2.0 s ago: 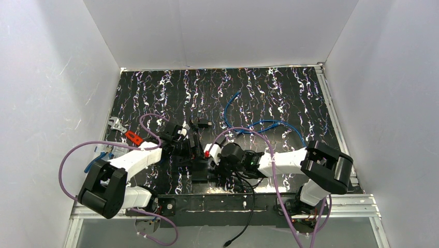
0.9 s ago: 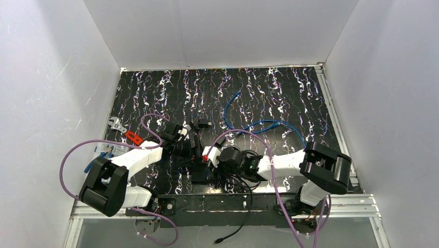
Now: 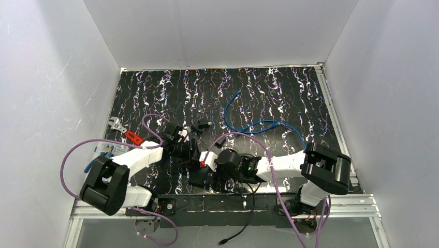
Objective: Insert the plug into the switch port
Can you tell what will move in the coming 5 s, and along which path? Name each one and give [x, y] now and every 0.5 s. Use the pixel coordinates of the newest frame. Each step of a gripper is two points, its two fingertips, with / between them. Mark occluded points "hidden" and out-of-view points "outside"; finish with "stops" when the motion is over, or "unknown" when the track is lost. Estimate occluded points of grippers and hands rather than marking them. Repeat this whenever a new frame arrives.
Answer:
black network switch with blue ports: [199, 175] [200, 175] [199, 175] [198, 175] [200, 173] [198, 153] [189, 116] [187, 97] [185, 72] [179, 38] [177, 44]
black power adapter: [204, 124] [204, 124] [204, 124] [204, 124] [204, 124] [204, 124] [204, 121] [199, 111] [203, 97] [202, 67] hidden
black power adapter with thin plug lead: [220, 141] [220, 141] [220, 141] [220, 141] [220, 141] [220, 141] [220, 140] [219, 137] [217, 135] stops
coiled black cable: [243, 185] [243, 185] [243, 185] [243, 185] [244, 186] [241, 179] [226, 158] [217, 141] [215, 124] [203, 99] [200, 100]
left gripper: [194, 164]/[200, 155] [194, 166]/[199, 157] [193, 167]/[197, 158] [193, 167]/[197, 158] [196, 159]/[203, 150] [191, 151]/[195, 144] [187, 153]/[190, 146] stops
right gripper: [206, 179]/[209, 172] [206, 179]/[209, 172] [206, 179]/[208, 172] [205, 179]/[207, 172] [206, 178]/[208, 171] [204, 159]/[206, 152] [194, 123]/[198, 118] [192, 103]/[196, 97] [190, 79]/[195, 74] [188, 49]/[193, 43] [186, 55]/[190, 48]

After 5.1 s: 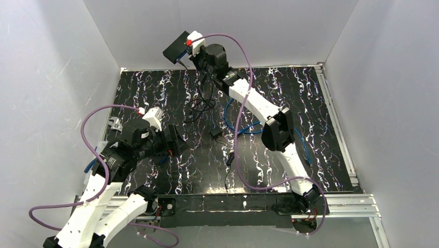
black network switch with blue ports: [177, 47] [180, 66] [187, 89] [191, 94] stops
black power adapter with thin plug lead: [216, 133] [216, 133] [216, 133] [216, 133] [216, 133] [216, 133] [216, 133] [216, 133] [216, 133] [213, 133] [215, 144]
coiled black cable: [200, 102] [198, 110] [205, 113] [208, 116] stops
left gripper: [184, 151]/[187, 145] [185, 152]/[189, 145] [186, 152]/[189, 146] [186, 152]/[189, 146] [186, 152]/[190, 146] [188, 153]/[191, 148] [191, 153]/[193, 149] [194, 156]/[196, 153] [195, 158]/[197, 155] [197, 161]/[198, 158] [202, 163]/[203, 160]
right gripper: [185, 58]/[190, 51] [187, 75]/[191, 69] [193, 95]/[197, 90] [198, 96]/[202, 91] [209, 104]/[210, 97] [225, 132]/[224, 125] [233, 164]/[230, 157] [230, 166]/[226, 162] [230, 165]/[225, 162] [230, 163]/[227, 161] [228, 157]/[226, 155]

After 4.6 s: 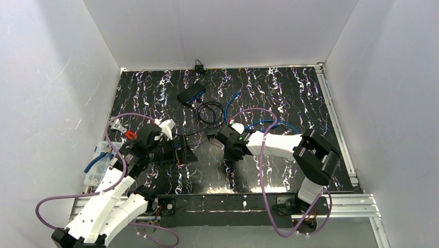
black power adapter with thin plug lead: [213, 134] [216, 147] [219, 160] [207, 139] [205, 135] [205, 131] [206, 129] [210, 128] stops
left gripper: [197, 162]/[198, 158] [203, 163]/[205, 160] [209, 165]/[211, 162] [217, 167]/[219, 164] [219, 162]/[220, 160] [218, 159]/[219, 156] stops
right gripper: [230, 162]/[227, 161] [228, 155]/[225, 153] [225, 148]/[224, 145] [218, 132]/[217, 129] [213, 126]/[212, 123] [209, 121]/[209, 118] [209, 117]/[209, 114] [211, 114]/[211, 112] [213, 114]/[213, 112] [215, 114]/[215, 111] [217, 113]/[217, 110]

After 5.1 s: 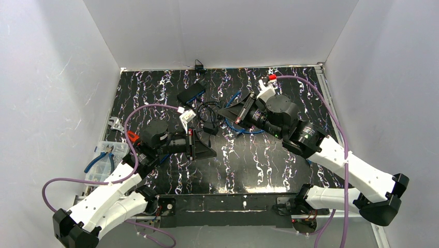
black power adapter with thin plug lead: [211, 129] [218, 139] [225, 150] [229, 156] stops
left gripper: [216, 157]/[217, 154] [216, 163]/[218, 160] [217, 168]/[218, 166] [217, 174]/[219, 171] [217, 179]/[219, 176] [217, 181]/[219, 178] [216, 183]/[218, 180] [215, 184]/[217, 182] stops
right gripper: [217, 113]/[217, 110] [225, 130]/[225, 127] [233, 146]/[233, 143] [238, 159]/[238, 153] [238, 166]/[240, 153] [233, 165]/[239, 152] [231, 170]/[235, 157] [229, 175]/[231, 163] [227, 176]/[228, 165] [224, 177]/[226, 166] [223, 177]/[224, 166]

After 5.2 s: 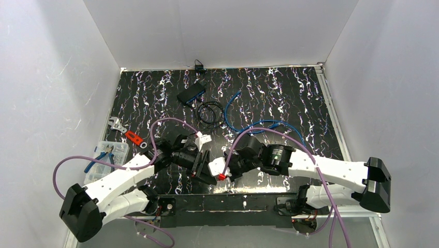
black network switch with blue ports: hidden [165, 149] [165, 149] [166, 150] [170, 155] [175, 161] [177, 163] [177, 163] [178, 163] stops
left gripper: [215, 185]/[217, 182] [205, 158]/[207, 155] [181, 143]/[187, 137] [166, 133]/[175, 126] [175, 140]/[184, 134] [184, 148]/[193, 141] [182, 154]/[193, 146] [174, 160]/[186, 150] [166, 166]/[178, 155] [163, 168]/[177, 156] [169, 168]/[182, 156]
right gripper: [222, 177]/[224, 166] [227, 174]/[228, 164] [224, 172]/[227, 165] [223, 171]/[227, 165] [225, 173]/[228, 167] [226, 174]/[229, 168] [224, 173]/[227, 168] [219, 171]/[222, 166] [214, 169]/[217, 165] stops

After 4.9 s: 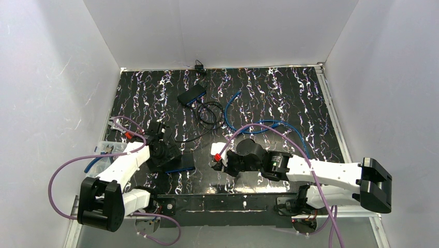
black network switch with blue ports: [179, 162] [188, 160] [191, 159] [191, 159] [190, 159] [190, 160] [190, 161] [191, 164] [193, 166] stops
black power adapter with thin plug lead: hidden hidden [222, 173] [235, 169] [236, 169] [235, 171] [237, 173] [239, 175] [241, 176] stops
left gripper: [167, 168]/[180, 155] [176, 168]/[188, 159] [177, 168]/[189, 159] [177, 167]/[189, 157] [177, 167]/[190, 156] [178, 166]/[190, 156] [179, 166]/[191, 157] [181, 166]/[193, 158] [184, 167]/[195, 159] stops
right gripper: [212, 168]/[215, 164] [215, 168]/[216, 164] [213, 166]/[215, 162] [213, 168]/[212, 164] [213, 170]/[211, 165] [212, 171]/[210, 167] [212, 174]/[210, 169] [212, 178]/[210, 173] stops

